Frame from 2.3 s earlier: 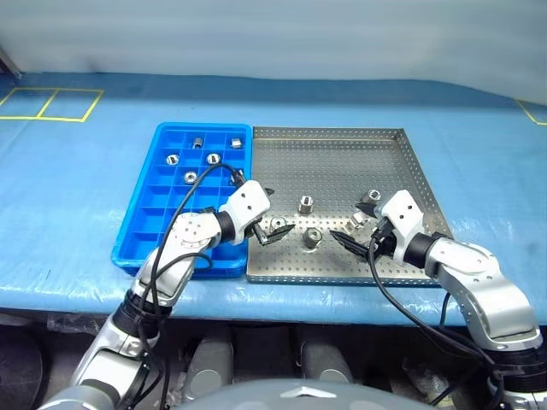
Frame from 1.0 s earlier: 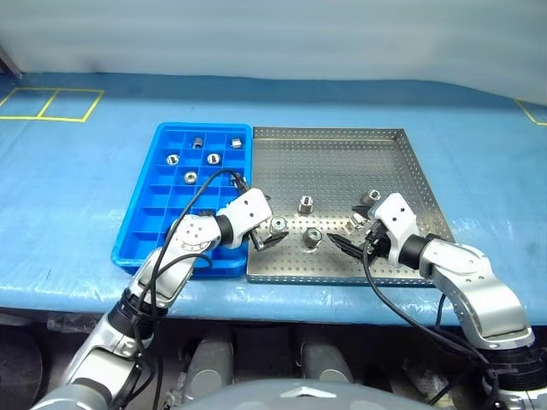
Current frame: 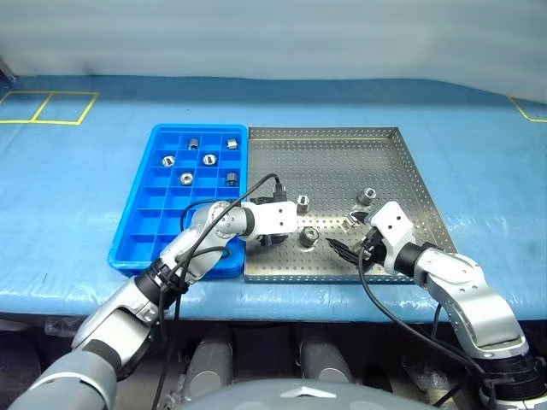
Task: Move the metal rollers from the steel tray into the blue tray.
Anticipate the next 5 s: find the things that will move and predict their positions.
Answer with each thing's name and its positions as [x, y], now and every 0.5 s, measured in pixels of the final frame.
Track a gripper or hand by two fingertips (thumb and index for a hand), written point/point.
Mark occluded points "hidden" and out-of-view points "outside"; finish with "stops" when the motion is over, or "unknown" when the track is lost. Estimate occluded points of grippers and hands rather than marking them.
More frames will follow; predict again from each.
left gripper: [280, 238]/[274, 203] [276, 229]/[274, 214] [287, 216]/[277, 206] [280, 219]/[272, 201] [279, 222]/[272, 194] [280, 225]/[273, 184] [272, 231]/[268, 194] [269, 227]/[267, 205] [264, 223]/[264, 205] [257, 221]/[261, 189] [253, 223]/[262, 183]
right gripper: [326, 238]/[350, 214] [327, 236]/[352, 212] [327, 234]/[351, 210] [322, 233]/[348, 208] [321, 234]/[347, 209] [321, 236]/[348, 212] [322, 236]/[349, 213] [323, 236]/[351, 213] [319, 234]/[346, 210] [305, 231]/[332, 206] [293, 233]/[318, 207]
gloved hand: outside outside outside [523, 340]/[519, 329] [518, 319]/[512, 307] [511, 292]/[504, 280] [510, 294]/[503, 281] [506, 291]/[500, 279] [503, 291]/[497, 277] [508, 294]/[502, 281] [511, 298]/[505, 284]

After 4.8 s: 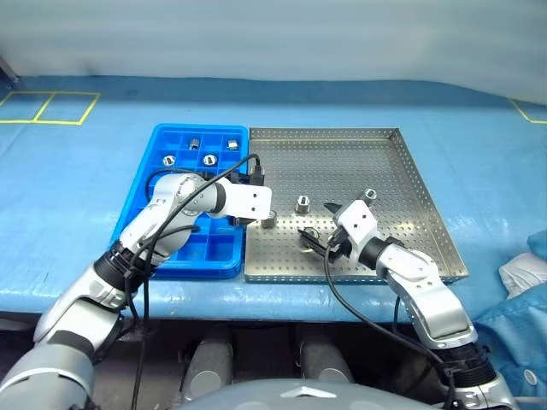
metal roller: [268, 220] [268, 222] hidden hidden hidden hidden [256, 220] [255, 220] [255, 219] [253, 216] [251, 211]
metal roller: [303, 204] [304, 205] [301, 204] [297, 204] [295, 203] [295, 203] [295, 203] [293, 203] [291, 203] stops
metal roller: [309, 237] [310, 237] [308, 237] [304, 236] [302, 235] [302, 235] [302, 235] [301, 235] [299, 234] stops
metal roller: hidden hidden [352, 216] [349, 214] [347, 214] [346, 214] [346, 214] [345, 213] [343, 212] stops
left gripper: [252, 220]/[259, 180] [253, 227]/[265, 187] [255, 236]/[268, 195] [253, 232]/[263, 206] [255, 225]/[262, 211] [254, 224]/[264, 207] [254, 223]/[267, 200] [255, 223]/[268, 200] [254, 222]/[265, 203] [252, 218]/[263, 204] [250, 215]/[260, 201]
right gripper: [297, 229]/[324, 204] [288, 237]/[312, 210] [288, 242]/[313, 215] [288, 239]/[313, 213] [288, 239]/[314, 212] [288, 239]/[314, 211] [287, 236]/[313, 209] stops
gloved hand: [510, 296]/[504, 283] [511, 298]/[505, 285] [508, 296]/[502, 281] [503, 292]/[497, 277] [501, 289]/[495, 275] [500, 288]/[494, 274] [500, 288]/[494, 274] [498, 287]/[493, 273] [496, 285]/[491, 271] [495, 283]/[489, 269] [493, 281]/[488, 268]

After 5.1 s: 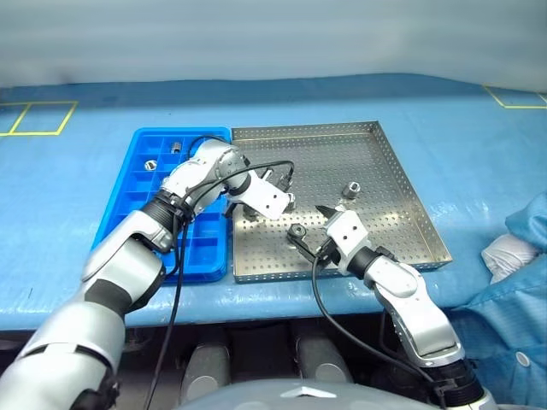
metal roller: [250, 210] [250, 209] [244, 214] [240, 216] [240, 214] [239, 211] [245, 204] [243, 192] [221, 173] hidden hidden
metal roller: [288, 202] [290, 202] [289, 202] [284, 202] [280, 202] [280, 202] [282, 202] [287, 202] [298, 202] [305, 204] [310, 204]
metal roller: [340, 211] [341, 211] [340, 211] [336, 210] [332, 209] [332, 209] [334, 209] [335, 209] hidden hidden [362, 222]
left gripper: [250, 214]/[260, 201] [252, 218]/[267, 190] [246, 222]/[266, 187] [239, 222]/[264, 188] [237, 221]/[271, 194] [238, 217]/[275, 198] [247, 211]/[269, 196] [249, 200]/[249, 185] [230, 182]/[215, 167] [201, 181]/[174, 170] [185, 185]/[147, 176]
right gripper: [288, 234]/[315, 206] [288, 234]/[315, 206] [288, 234]/[316, 206] [288, 232]/[316, 205] [288, 231]/[316, 204] [288, 230]/[316, 204] [285, 232]/[313, 205] [280, 235]/[305, 207] [273, 238]/[293, 208] [269, 237]/[292, 207] [267, 236]/[290, 207]
gloved hand: [493, 281]/[487, 267] [494, 282]/[489, 268] [492, 281]/[487, 267] [488, 276]/[482, 262] [484, 272]/[478, 258] [483, 271]/[477, 258] [485, 273]/[479, 259] [492, 279]/[486, 265] [503, 290]/[497, 277] [512, 303]/[507, 288] [518, 312]/[512, 296]

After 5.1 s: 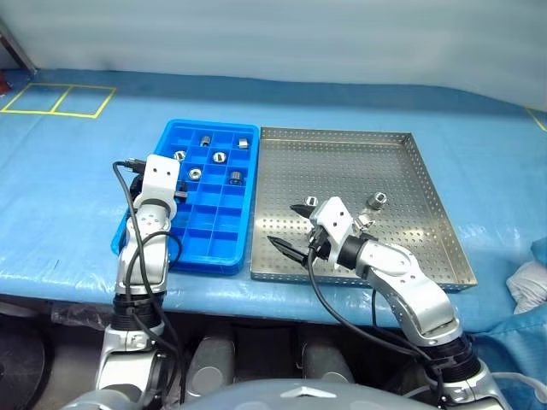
metal roller: hidden [150, 199] [143, 202] [140, 204] [141, 203] hidden [178, 187] [185, 186] [166, 193] [148, 200] [139, 204]
metal roller: [311, 204] [303, 204] [297, 205] [295, 204] [288, 194] [230, 176] [155, 222] [155, 225] [142, 237] [128, 248] [123, 254]
metal roller: [362, 222] [354, 220] [346, 217] [344, 215] [344, 215] [352, 217] [378, 227] [387, 231] [370, 225] [352, 219] [344, 216]
left gripper: [182, 185]/[141, 178] [292, 193]/[265, 173] [306, 206]/[290, 189] [304, 206]/[290, 193] [297, 197]/[284, 185] [241, 180]/[224, 167] [166, 225]/[146, 215] [165, 227]/[145, 219] [226, 234]/[209, 217] [287, 240]/[272, 214] [310, 243]/[296, 214]
right gripper: [267, 236]/[290, 207] [301, 232]/[328, 204] [309, 235]/[337, 208] [305, 234]/[333, 207] [302, 235]/[330, 207] [274, 239]/[297, 210] [257, 238]/[275, 206] [259, 242]/[277, 208] [284, 246]/[305, 214] [308, 250]/[332, 220] [317, 248]/[343, 219]
gloved hand: [519, 313]/[514, 298] [515, 288]/[505, 269] [350, 213]/[335, 211] [327, 189]/[310, 188] [479, 247]/[464, 229] [523, 272]/[513, 255] [545, 302]/[538, 280] outside outside [314, 237]/[301, 214] [308, 236]/[296, 218]

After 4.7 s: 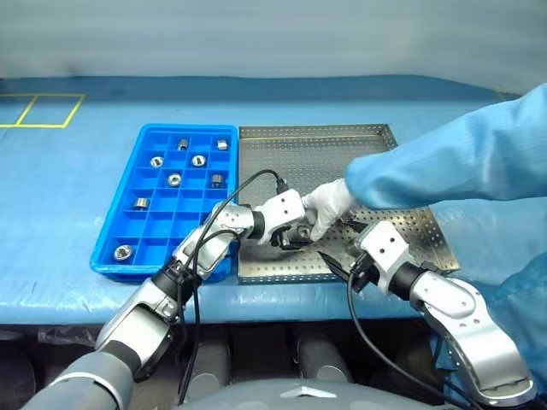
metal roller: [141, 203] [138, 205] [139, 204] [139, 204] [139, 204] [139, 204] [140, 203] hidden hidden hidden [156, 196]
metal roller: [123, 253] [122, 255] [124, 255] [123, 254] [123, 254] [123, 254] [123, 254] hidden hidden hidden [138, 244]
metal roller: [302, 234] [295, 231] hidden [273, 205] [272, 206] [267, 208] [255, 208] [216, 205] [184, 202] hidden hidden
metal roller: [345, 216] [343, 216] [344, 215] [344, 215] [344, 215] [344, 214] [347, 215] [356, 219] [362, 222] hidden [360, 222]
left gripper: [312, 243]/[297, 214] [309, 243]/[295, 214] [303, 222]/[285, 198] [294, 199]/[275, 181] [289, 198]/[272, 185] [280, 204]/[265, 195] [271, 202]/[253, 194] [228, 202]/[210, 194] [193, 203]/[174, 196] [210, 187]/[168, 175] [301, 214]/[279, 183]
right gripper: [318, 251]/[344, 222] [316, 246]/[343, 217] [314, 245]/[341, 216] [314, 244]/[341, 216] [311, 245]/[338, 216] [308, 244]/[335, 216] [301, 242]/[328, 214] [291, 235]/[316, 208] [283, 228]/[308, 203] [291, 221]/[319, 198] [334, 218]/[360, 209]
gloved hand: [314, 237]/[301, 214] [303, 236]/[292, 221] [391, 228]/[379, 215] [501, 248]/[490, 234] [521, 264]/[511, 253] [521, 264]/[512, 252] [524, 268]/[515, 256] [534, 280]/[525, 267] [542, 290]/[534, 277] [544, 296]/[536, 280] [540, 286]/[530, 272]

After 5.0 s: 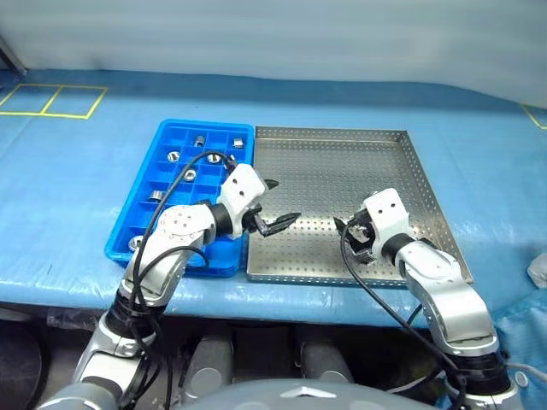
metal roller: [156, 196] [145, 202] [147, 200] [149, 199] [151, 198] [153, 197] hidden [190, 184] [183, 187] [168, 192] [156, 196]
metal roller: [138, 244] [127, 250] [130, 249] [131, 248] [133, 246] [134, 245] hidden [175, 217] [167, 223] [151, 235] [138, 245]
metal roller: hidden [160, 220] [162, 220] [163, 218] [165, 217] [167, 216] hidden [199, 205] [193, 207] [180, 212] [170, 216]
metal roller: [360, 222] [348, 220] [299, 217] [299, 214] [303, 212] [296, 205] [248, 178] [229, 188] [223, 192] [214, 196] [207, 200]
left gripper: [301, 214]/[279, 183] [315, 227]/[296, 196] [302, 226]/[281, 196] [282, 217]/[260, 190] [273, 215]/[249, 190] [259, 213]/[231, 190] [215, 204]/[179, 188] [215, 223]/[179, 208] [241, 227]/[209, 209] [282, 230]/[255, 205] [312, 235]/[290, 205]
right gripper: [334, 218]/[360, 209] [340, 223]/[357, 211] [332, 219]/[356, 202] [317, 217]/[340, 199] [304, 214]/[321, 201] [287, 207]/[300, 197] [237, 182]/[250, 168] [220, 193]/[233, 178] [252, 208]/[267, 192] [307, 231]/[325, 217] [351, 252]/[372, 238]
gloved hand: [540, 286]/[530, 272] [362, 211]/[344, 200] [302, 214]/[296, 208] [375, 235]/[364, 224] [471, 273]/[455, 257] [531, 300]/[512, 280] [539, 311]/[519, 290] outside outside outside [370, 224]/[356, 218]

